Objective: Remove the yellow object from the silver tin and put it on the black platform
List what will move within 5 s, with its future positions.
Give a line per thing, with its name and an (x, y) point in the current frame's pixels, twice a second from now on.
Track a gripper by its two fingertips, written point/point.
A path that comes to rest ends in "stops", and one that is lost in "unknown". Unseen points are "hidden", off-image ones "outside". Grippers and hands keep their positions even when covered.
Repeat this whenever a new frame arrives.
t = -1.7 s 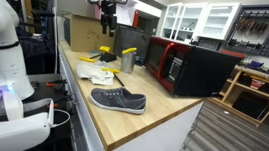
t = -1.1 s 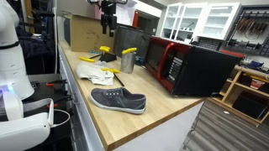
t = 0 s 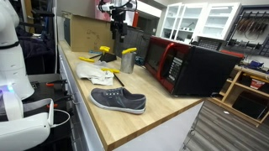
yellow T-handle hex key: (129, 59) (129, 59) (129, 59) (129, 58) (129, 57) (129, 56) (130, 46) (126, 34) (119, 29) (118, 31) (117, 32)
gripper: (122, 42)/(114, 39) (130, 45)/(122, 42) (133, 47)/(125, 45) (133, 52)/(126, 49) (130, 53)/(128, 52) (130, 51)/(128, 50) (131, 39)/(129, 38) (127, 27)/(126, 26) (120, 22)/(119, 21) (118, 27)/(118, 26) (117, 25)/(118, 24)

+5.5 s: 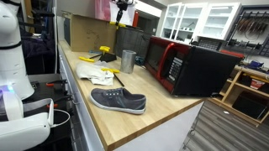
yellow T-handle hex key: (116, 34) (115, 34) (115, 37) (112, 41) (110, 42) (108, 42) stops
gripper: (117, 26)/(117, 25) (116, 26)/(116, 26) (116, 30)/(116, 29) (113, 34)/(113, 34) (108, 34)/(109, 34) (108, 35)/(109, 35) (109, 37)/(109, 37) stops

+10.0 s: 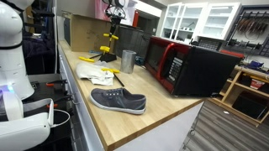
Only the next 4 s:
gripper: (110, 37)/(110, 37) (109, 39)/(110, 39) (109, 39)/(109, 39) (110, 38)/(110, 38) (114, 34)/(112, 34) (118, 31)/(113, 32) (116, 33)/(110, 33) (109, 34)/(104, 32) (107, 32)/(102, 30)

